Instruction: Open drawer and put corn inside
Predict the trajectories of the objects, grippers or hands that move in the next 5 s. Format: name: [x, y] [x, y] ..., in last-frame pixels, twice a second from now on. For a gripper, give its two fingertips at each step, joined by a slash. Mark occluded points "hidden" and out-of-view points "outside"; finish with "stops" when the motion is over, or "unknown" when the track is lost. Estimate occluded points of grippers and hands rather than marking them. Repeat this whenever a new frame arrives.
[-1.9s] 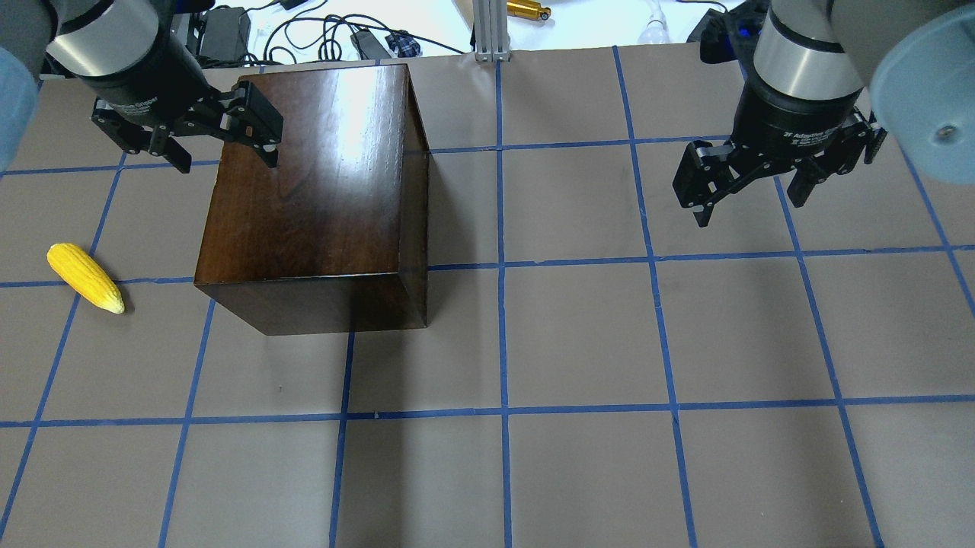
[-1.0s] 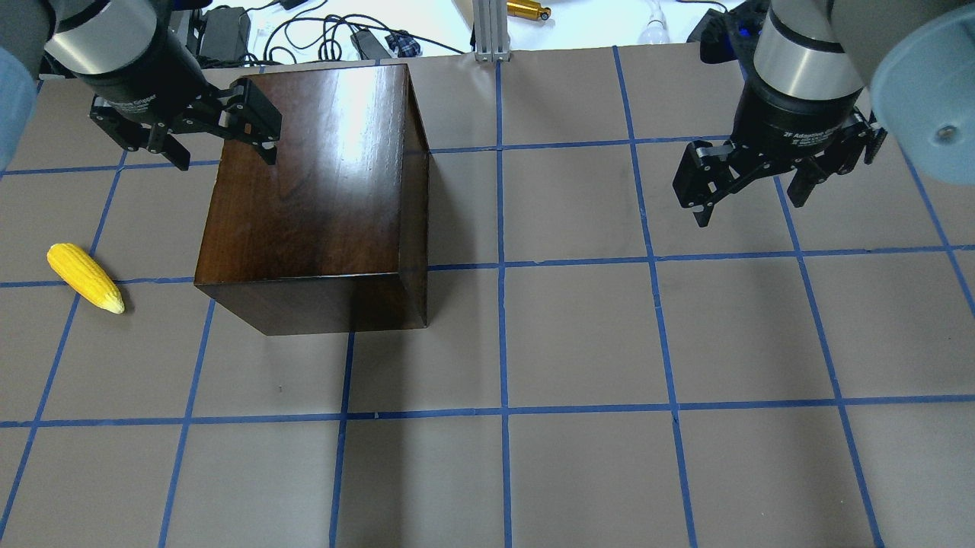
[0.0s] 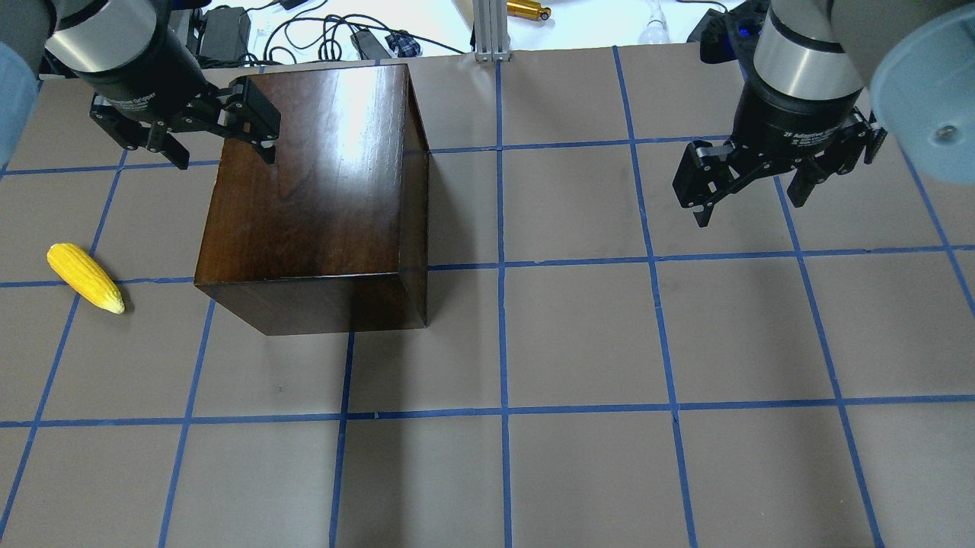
robot's left gripper: [190, 162]/[269, 155] [137, 160]/[214, 153] [28, 184]/[102, 172] [42, 200]/[104, 189] [110, 207]/[158, 192] [154, 192]/[193, 175] [181, 192]/[217, 180] [191, 202]/[226, 190] [199, 210]/[233, 197] [202, 210]/[235, 198] [194, 212]/[229, 201]

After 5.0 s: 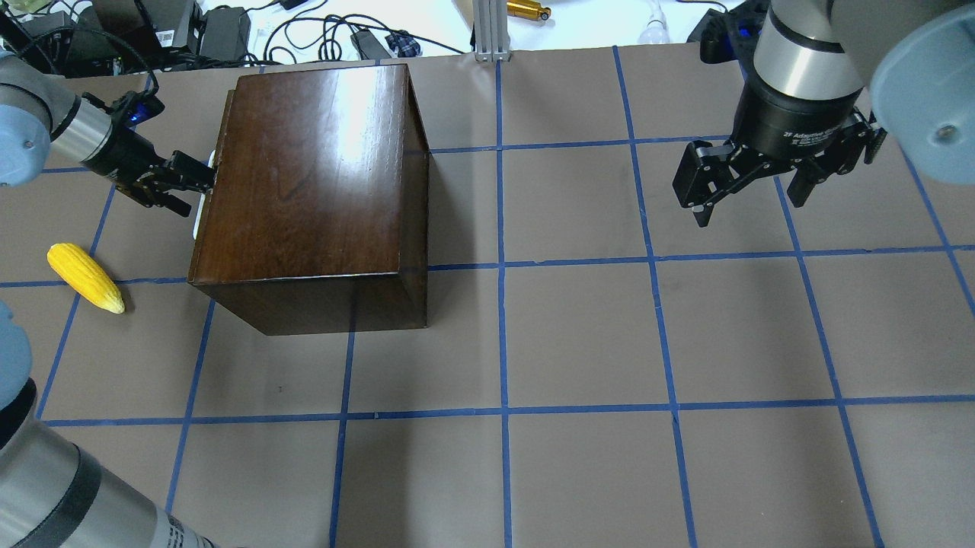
wooden drawer: [302, 201] [290, 201] [277, 202] [262, 202] [251, 204] [244, 204] [236, 205] stops
robot's left gripper: [194, 212]/[228, 201] [181, 217]/[216, 206] [166, 221]/[201, 210] [152, 223]/[188, 211] [138, 225]/[176, 213] [131, 227]/[169, 215] [122, 229]/[160, 216] [117, 226]/[156, 213] [92, 208]/[134, 196] [46, 195]/[96, 184] outside/[51, 208]

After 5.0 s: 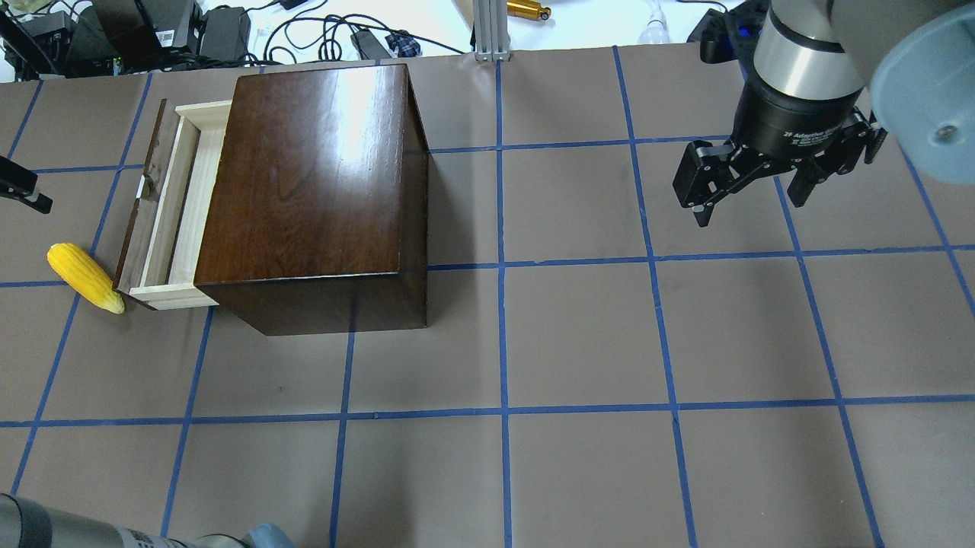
yellow corn cob: [85, 277] [85, 277] [85, 277] [83, 277] [75, 279] [68, 279] [61, 277] [54, 275] [51, 274] [42, 269] [19, 257]
robot's left gripper: outside/[50, 209] outside/[49, 237] [22, 260]/[72, 254] [45, 275]/[92, 269] [56, 279]/[102, 274] [62, 281]/[107, 276] [65, 279]/[100, 275] [75, 277]/[90, 275] [80, 277]/[86, 276] [82, 277]/[84, 276] [64, 261]/[66, 261]

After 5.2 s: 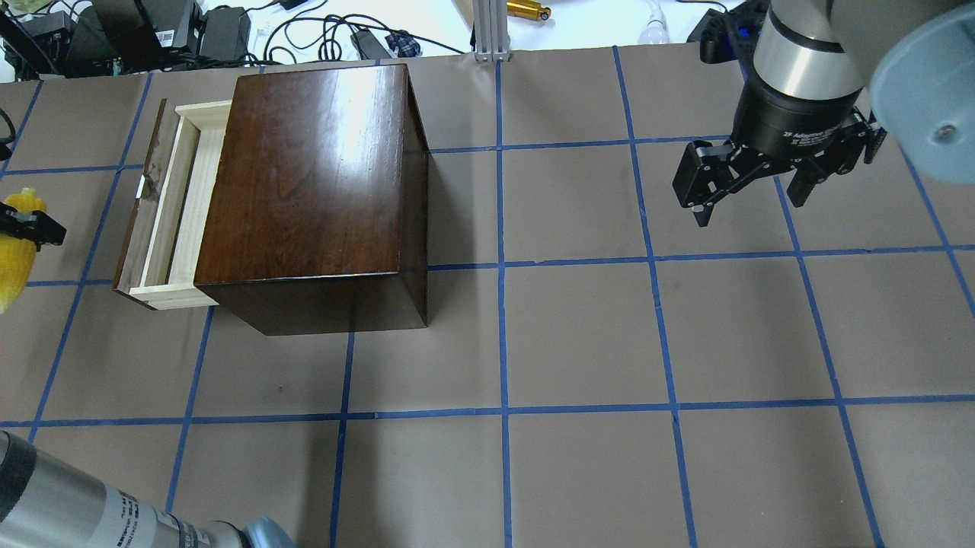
yellow corn cob: [12, 253] hidden [6, 193] [110, 173] [150, 173] [173, 190] [189, 204] stops
robot's left gripper: [50, 254]/[53, 253] [4, 235]/[7, 235] [40, 207]/[43, 207] [153, 173]/[156, 173] [181, 179]/[190, 178] [156, 175]/[207, 171] [147, 170]/[204, 165] [146, 168]/[211, 159] [152, 173]/[225, 166] [234, 181]/[309, 180] [251, 182]/[327, 182]

